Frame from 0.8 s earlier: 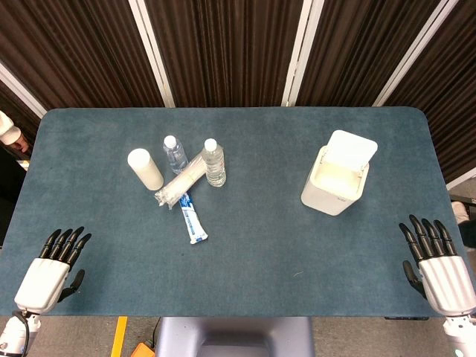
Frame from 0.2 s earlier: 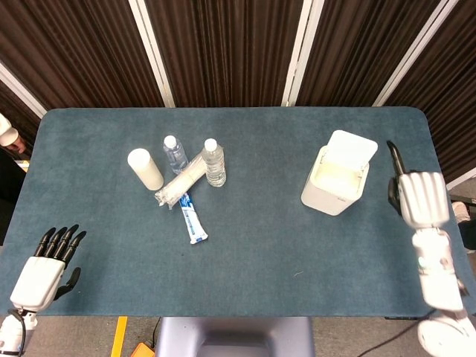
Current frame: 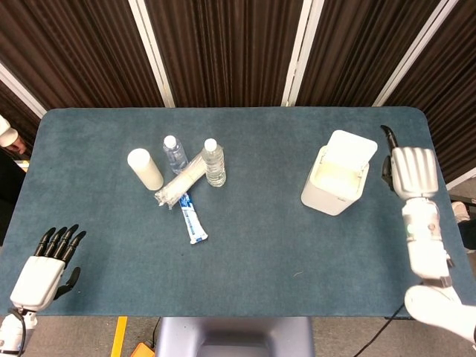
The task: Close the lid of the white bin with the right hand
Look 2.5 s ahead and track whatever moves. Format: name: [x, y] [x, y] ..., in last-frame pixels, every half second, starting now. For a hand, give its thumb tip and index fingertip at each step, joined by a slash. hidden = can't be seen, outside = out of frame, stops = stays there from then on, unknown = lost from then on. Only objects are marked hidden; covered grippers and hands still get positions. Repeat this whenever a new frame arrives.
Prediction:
right robot hand: [388, 157]/[382, 126] [361, 145]/[356, 128] [358, 157]/[350, 141] [347, 193]/[341, 177] [352, 193]/[339, 162] [389, 251]/[382, 213]

